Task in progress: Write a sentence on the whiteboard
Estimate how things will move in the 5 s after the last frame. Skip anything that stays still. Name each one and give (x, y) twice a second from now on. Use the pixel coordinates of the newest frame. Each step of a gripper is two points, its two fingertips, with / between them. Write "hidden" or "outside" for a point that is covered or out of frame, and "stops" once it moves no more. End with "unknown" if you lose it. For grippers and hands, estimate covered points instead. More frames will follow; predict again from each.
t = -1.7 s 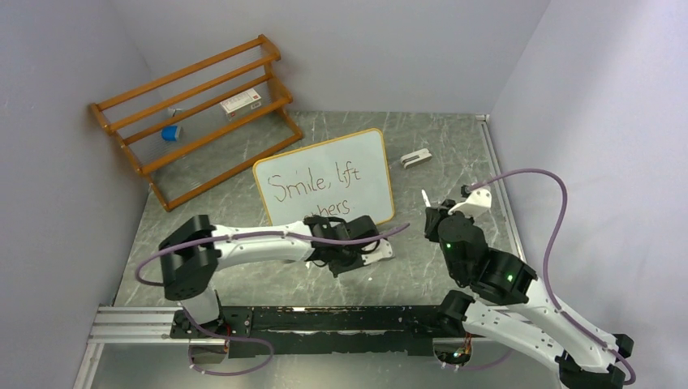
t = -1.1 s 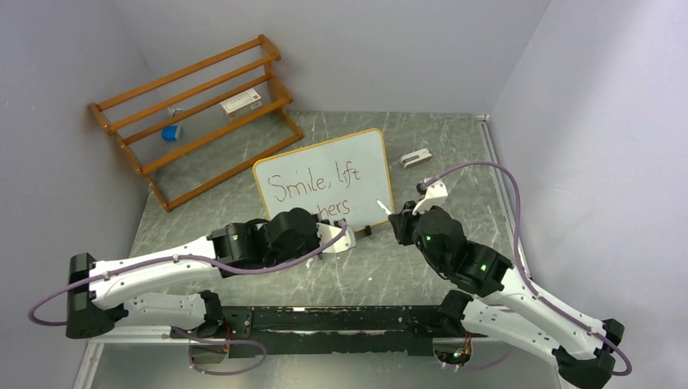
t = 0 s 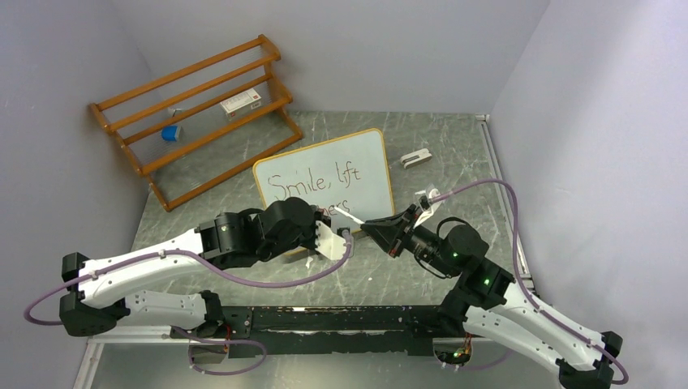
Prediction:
white marker pen: (354, 219) (348, 222) (347, 223) (345, 225) (344, 227) (343, 224) (342, 213) (347, 206) stops
red marker cap: (325, 211) (323, 212) (322, 212) (321, 215) (321, 218) (322, 215) (326, 204) (332, 194) (336, 195) stops
robot's left gripper: (315, 209)/(315, 210) (315, 210)/(315, 211) (315, 211)/(315, 212) (314, 212)/(314, 213) (319, 219)/(319, 220) (325, 215)/(321, 224) (311, 190)/(321, 221) (291, 179)/(326, 189) (313, 191)/(340, 185) (324, 198)/(342, 189) (327, 196)/(340, 188)
robot's right gripper: (363, 223)/(365, 221) (358, 226)/(359, 225) (356, 227)/(358, 226) (354, 228)/(355, 226) (351, 230)/(352, 228) (350, 225)/(351, 224) (353, 218)/(354, 217) (358, 212)/(359, 210) stops

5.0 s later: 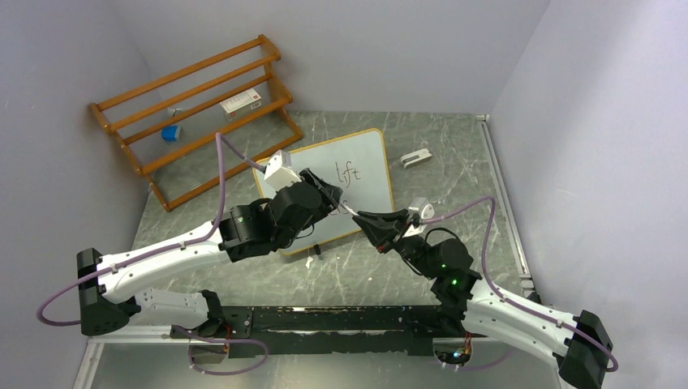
white marker pen: (350, 210) (350, 210) (350, 211) (348, 208) (347, 204) (367, 189) (400, 197) (418, 217) (418, 227) stops
red marker cap: (337, 199) (336, 198) (335, 198) (334, 195) (332, 192) (357, 175) (396, 183) (417, 198) hidden hidden (421, 213)
robot's left gripper: (326, 196)/(339, 188) (327, 192)/(330, 189) (332, 193)/(333, 192) (332, 192)/(332, 191) (329, 191)/(330, 190) (295, 176)/(312, 166) (215, 173)/(252, 162) (185, 190)/(224, 181) (177, 191)/(218, 181) (177, 192)/(217, 184) (163, 207)/(199, 199)
robot's right gripper: (356, 213)/(357, 211) (354, 214)/(356, 212) (355, 213)/(357, 211) (353, 210)/(354, 209) (352, 209)/(353, 207) (368, 197)/(370, 196) (407, 200)/(409, 200) (424, 215)/(425, 216) (421, 223)/(426, 227) (422, 203)/(448, 220) (463, 186)/(495, 202)

